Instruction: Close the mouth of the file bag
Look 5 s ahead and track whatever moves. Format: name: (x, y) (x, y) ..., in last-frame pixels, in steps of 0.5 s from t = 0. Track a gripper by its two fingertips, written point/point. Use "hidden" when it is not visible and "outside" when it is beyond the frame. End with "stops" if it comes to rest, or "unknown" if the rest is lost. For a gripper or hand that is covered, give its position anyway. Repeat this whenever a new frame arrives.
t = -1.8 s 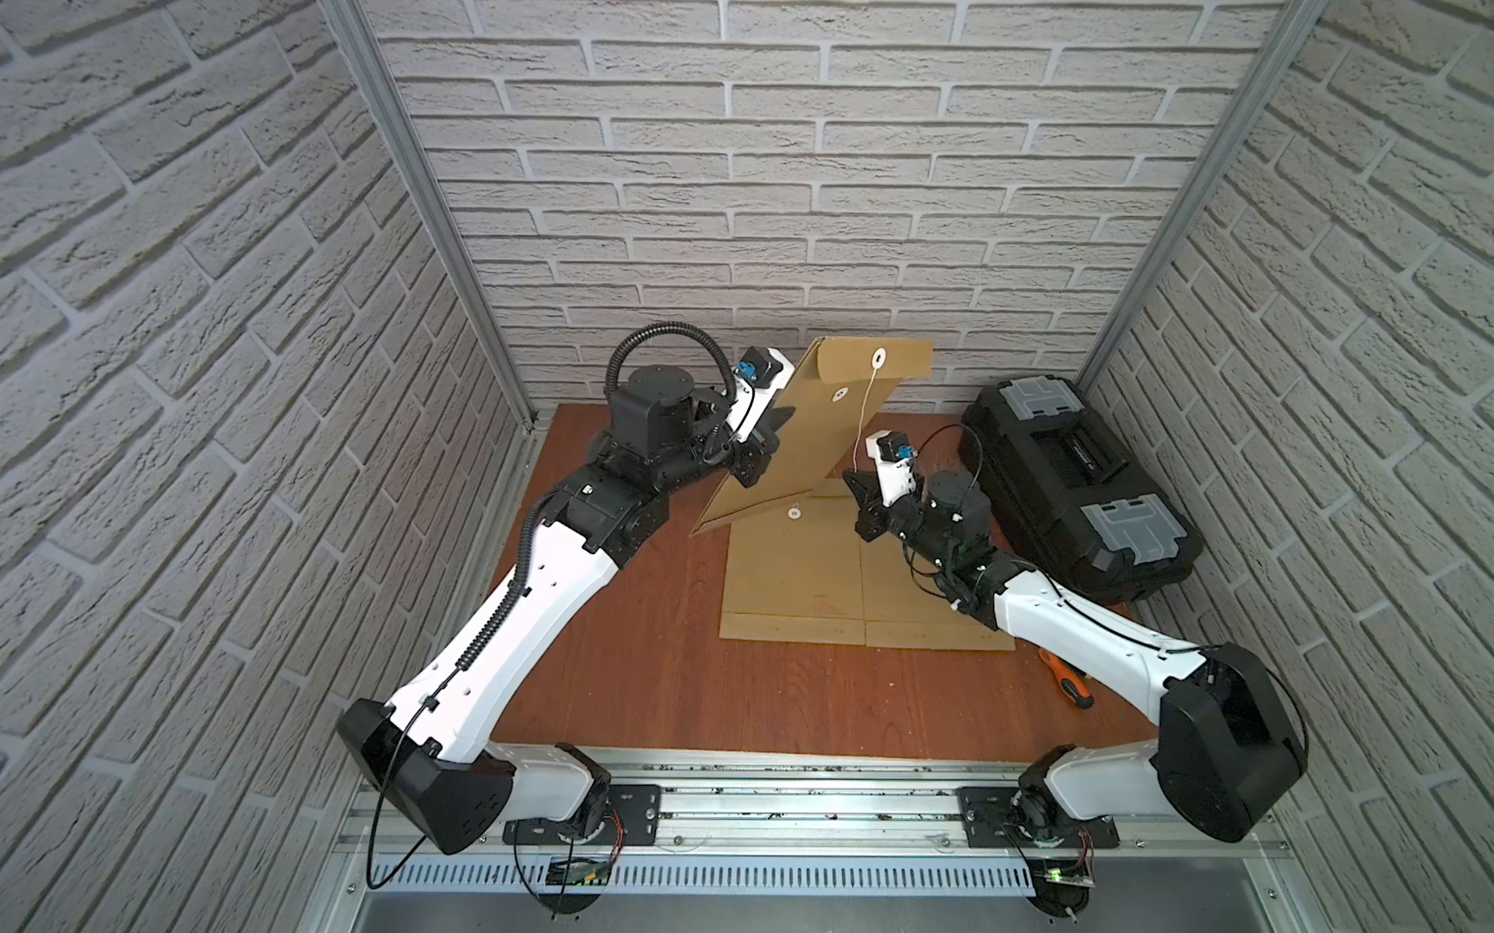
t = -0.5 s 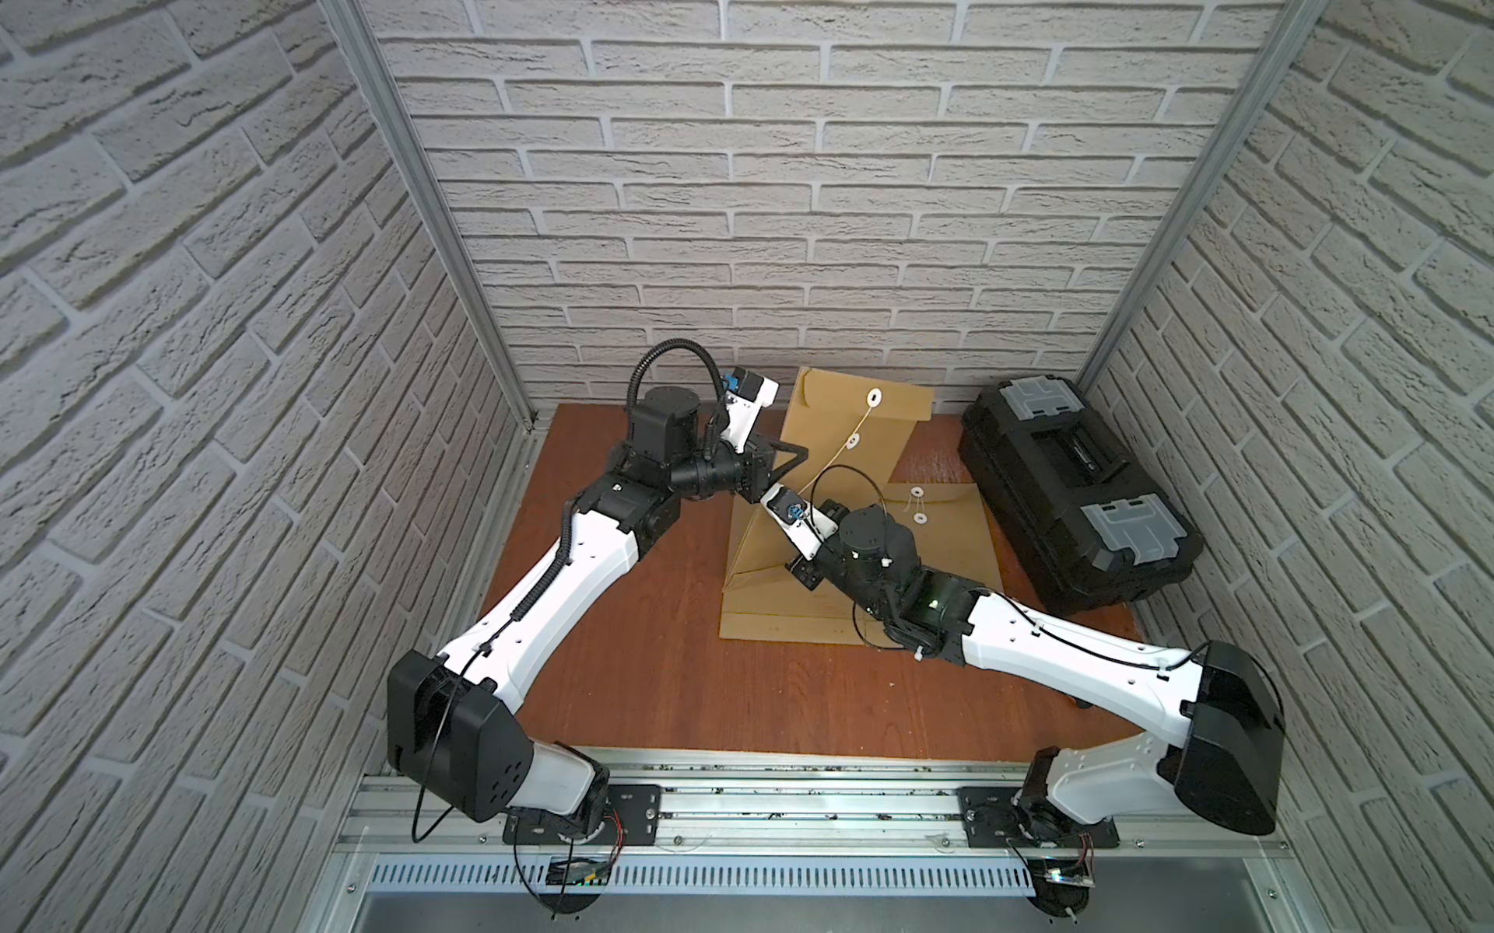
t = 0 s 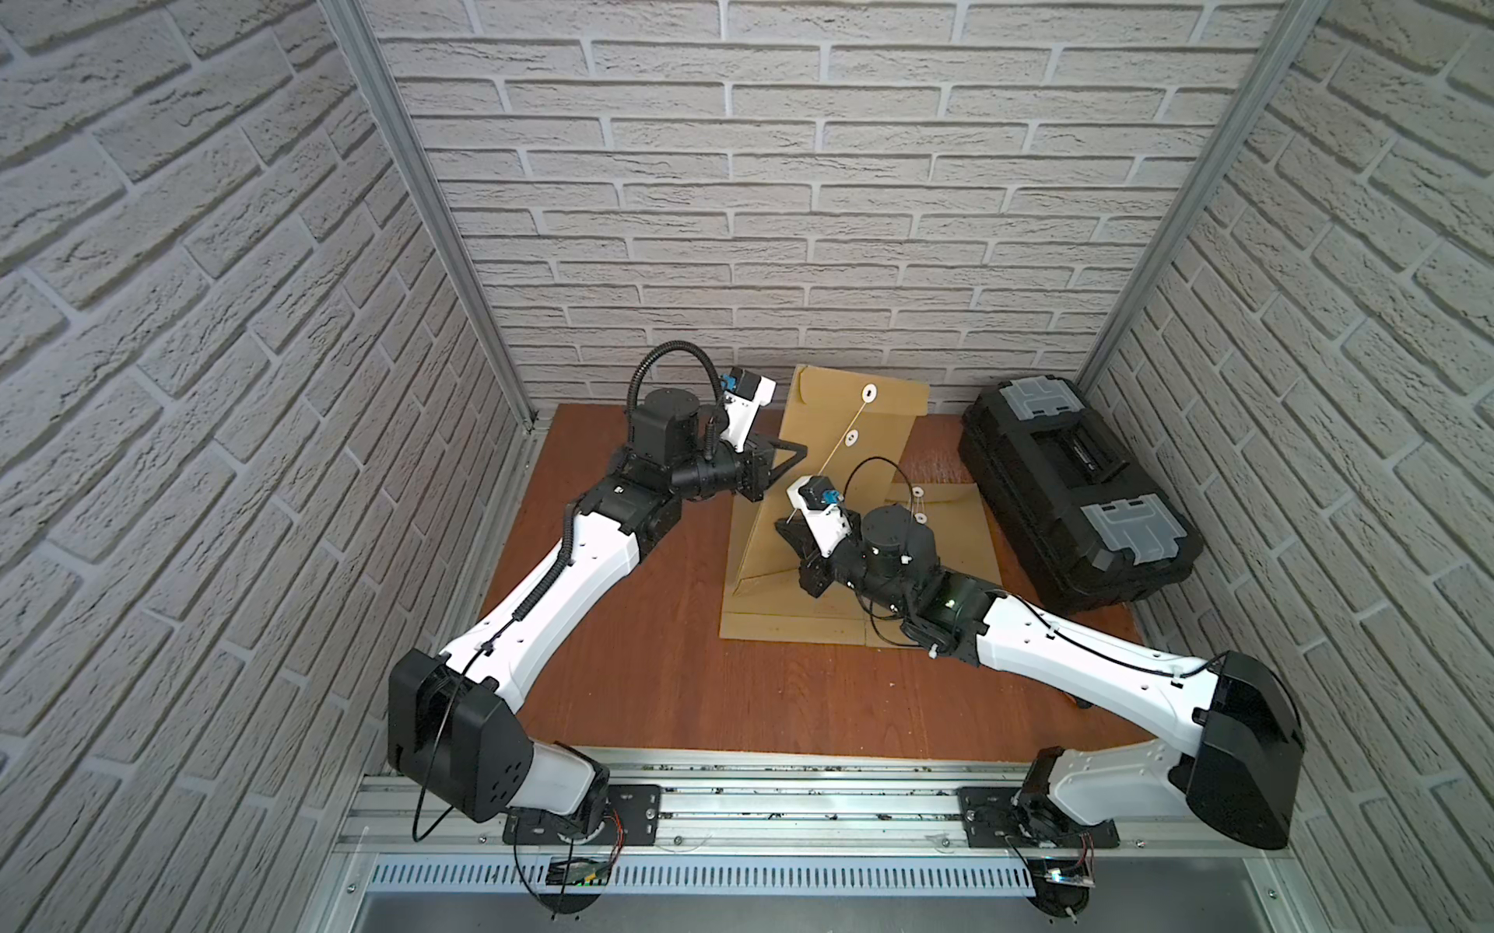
robot's right gripper: (778, 526)/(778, 526) (780, 529)/(780, 528) (779, 529)/(779, 529) (795, 514)/(795, 514) (821, 508)/(821, 508) (813, 513)/(813, 513) (775, 526)/(775, 526) (769, 526)/(769, 526) (774, 521)/(774, 521) (787, 517)/(787, 517) (792, 513)/(793, 513)

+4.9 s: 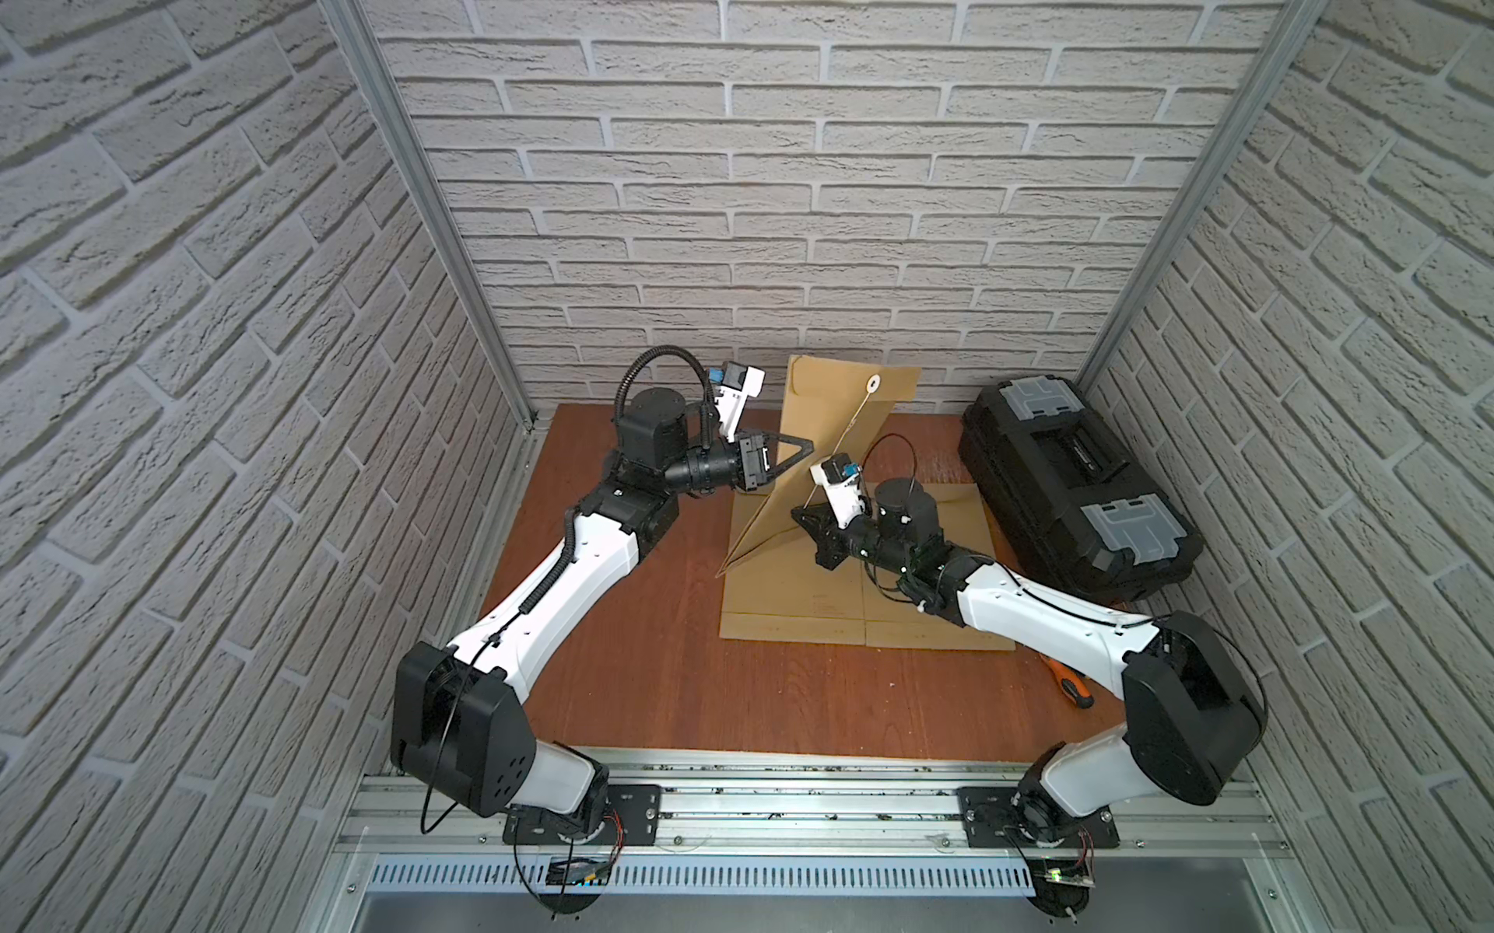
brown paper file bag with string: (815, 455) (817, 451) (817, 454) (820, 463) (823, 473) (824, 481) (824, 490) (822, 502) stops
robot's left gripper: (812, 448)/(813, 448) (813, 440)/(814, 440) (802, 433)/(803, 433) (797, 442)/(797, 442) (797, 448)/(798, 448) (797, 456)/(798, 456) (798, 459)/(798, 459) (798, 470)/(798, 470) stops
robot's right gripper: (792, 515)/(792, 515) (806, 505)/(807, 504) (842, 486)/(842, 486) (869, 457)/(869, 457) (888, 429)/(889, 429) (903, 422)/(904, 422) (915, 412)/(916, 412) (906, 408)/(906, 407) (901, 408)/(901, 408) (895, 420)/(895, 420) (897, 426)/(898, 425)

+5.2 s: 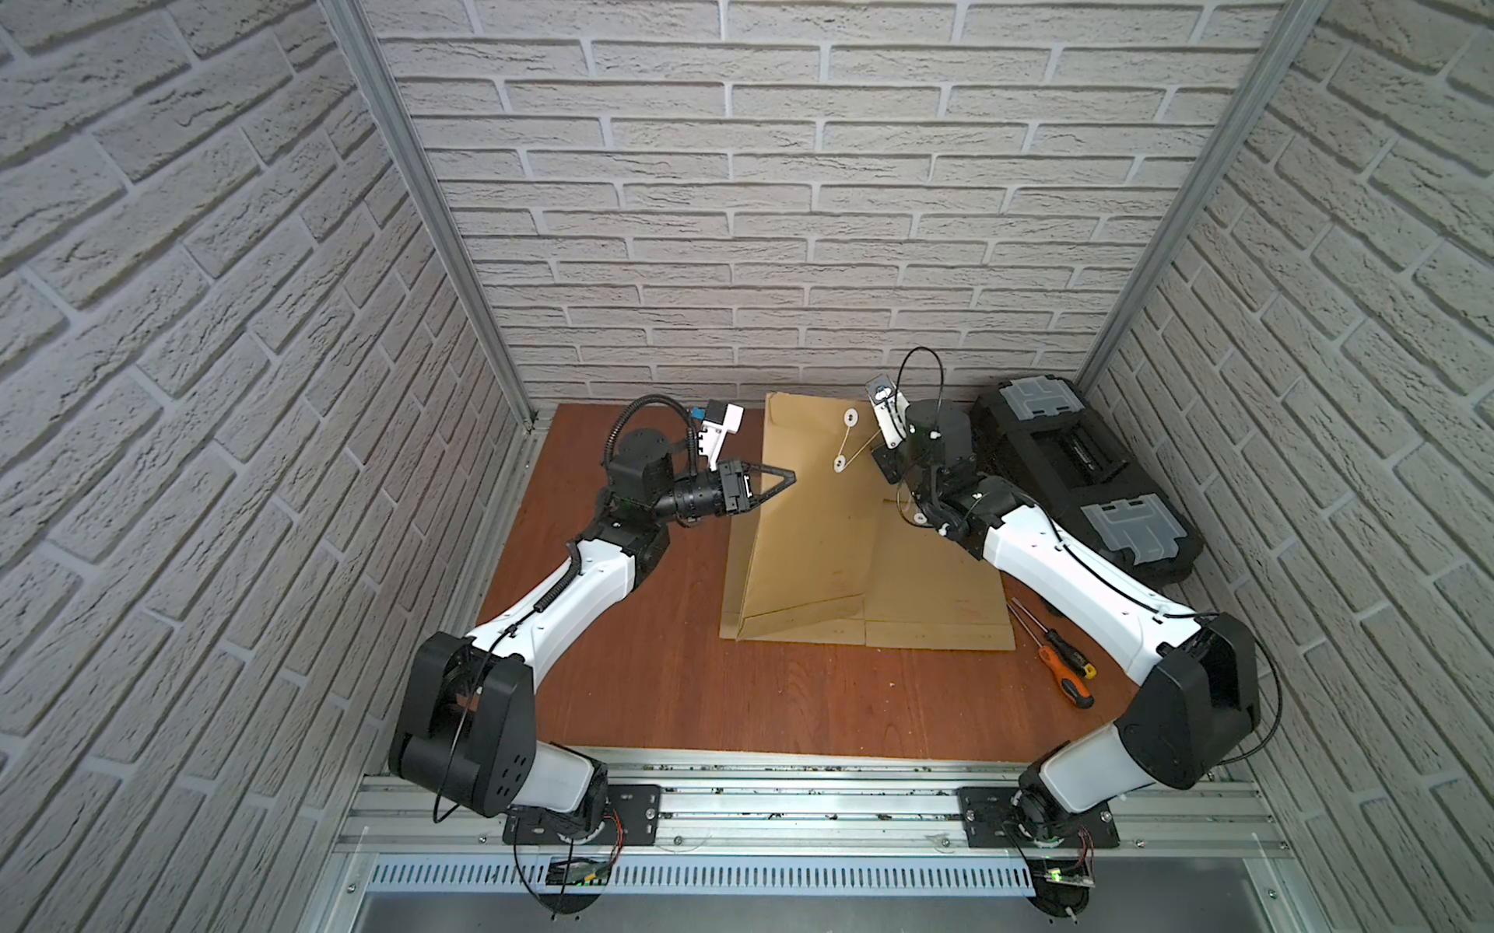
robot's right gripper: (897, 418)/(898, 418) (893, 405)/(894, 404) (899, 426)/(899, 425) (902, 411)/(902, 411) (892, 397)/(893, 397) (877, 407)/(878, 406) (854, 420)/(854, 420) (844, 447)/(845, 447) (829, 460)/(829, 460) (840, 474)/(845, 472) (843, 478)/(848, 476)

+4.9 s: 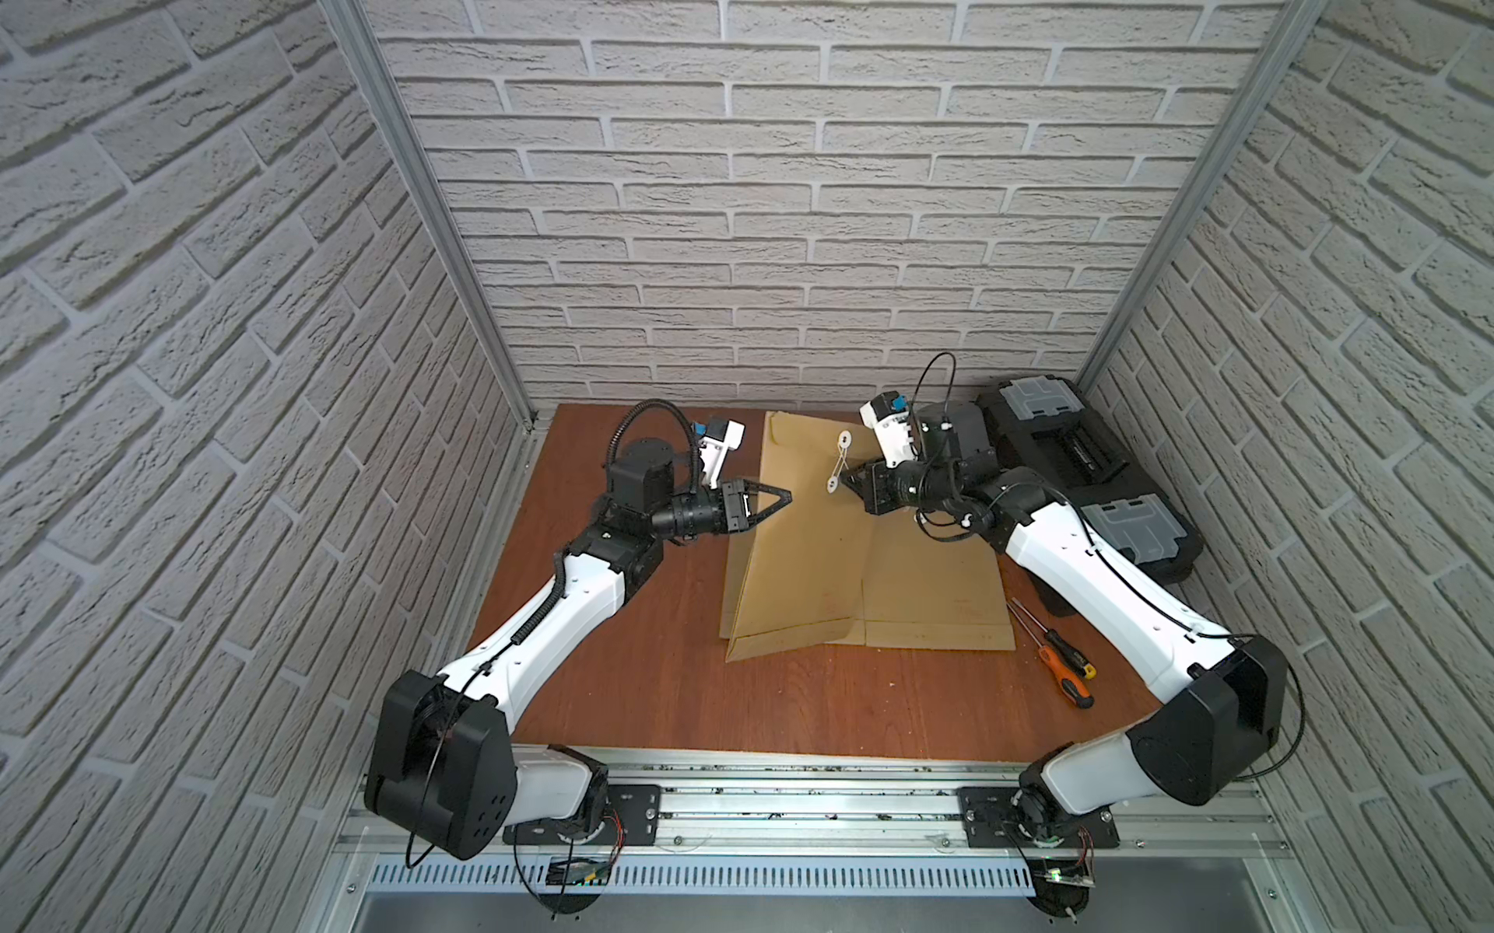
robot's right gripper: (843, 477)/(848, 476) (844, 477)/(849, 476) (857, 475)/(857, 475) (867, 473)/(868, 472) (879, 454)/(880, 454) (879, 436)/(879, 436) (855, 420)/(856, 420) (844, 435)/(845, 435) (831, 466)/(832, 465) (836, 486)/(842, 484) (867, 508)/(891, 506)

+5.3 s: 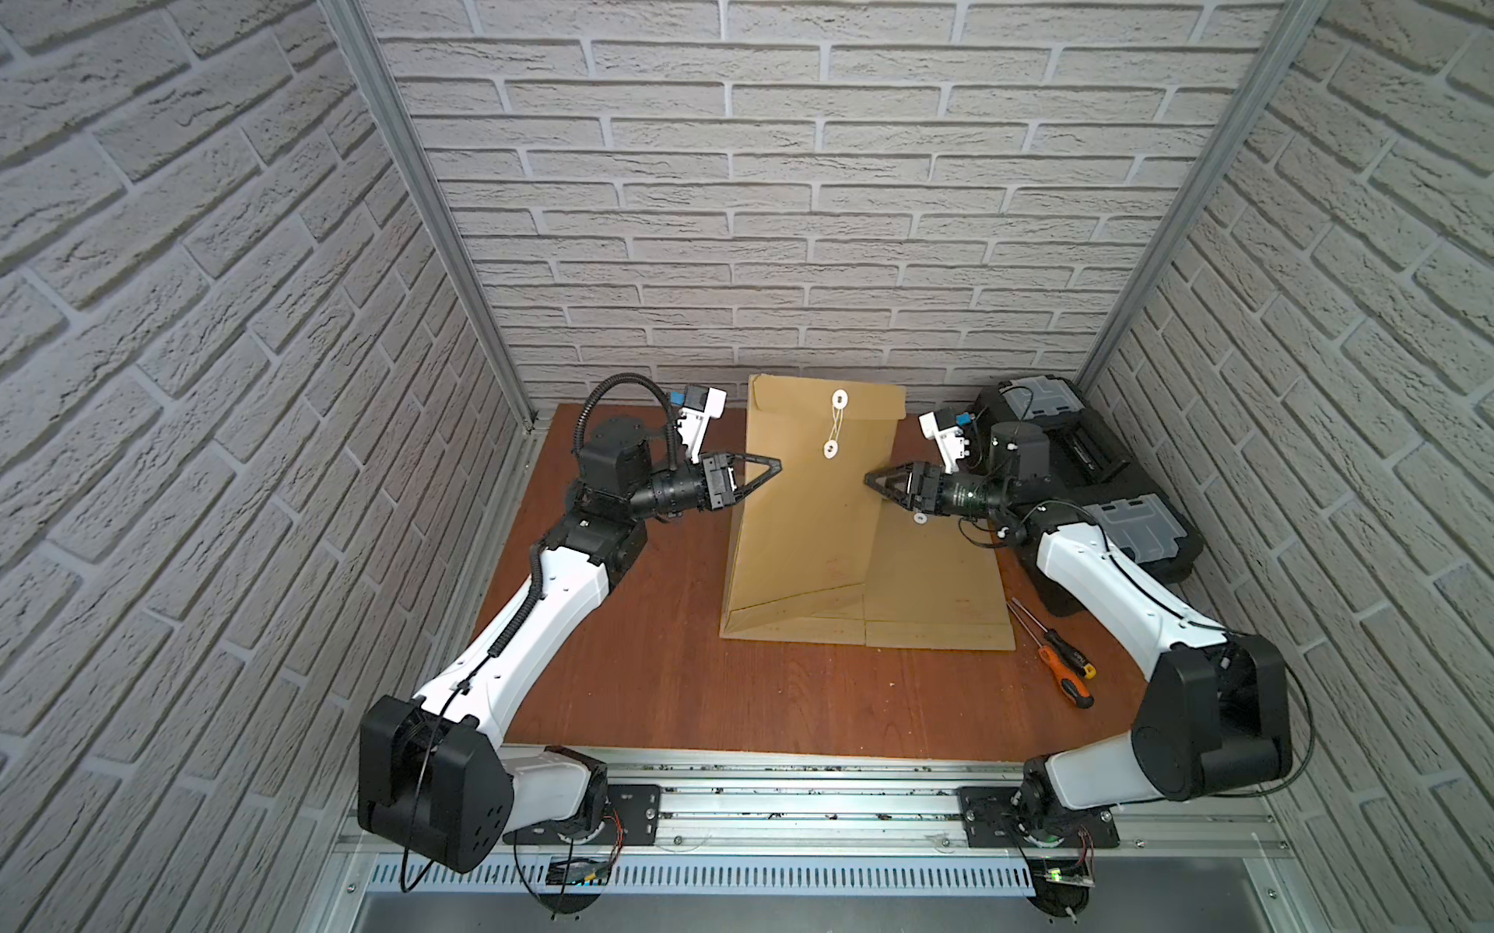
brown paper file bag with string: (810, 494) (795, 483) (751, 505) (709, 543) (665, 557) (635, 560) stops
robot's left gripper: (779, 466)/(779, 466) (759, 441)/(759, 441) (681, 467)/(690, 460) (607, 518)/(621, 498) (561, 517)/(588, 495) (587, 513)/(622, 498) (627, 521)/(688, 527) (581, 539)/(639, 538) (560, 555)/(616, 550) (550, 554)/(605, 542) (551, 554)/(606, 543)
robot's right gripper: (866, 481)/(883, 486) (863, 474)/(863, 475) (826, 496)/(826, 496) (761, 532)/(761, 532) (714, 533)/(714, 534) (694, 550)/(705, 555) (789, 528)/(824, 521) (965, 545)/(1015, 549) (958, 549)/(1004, 550) stops

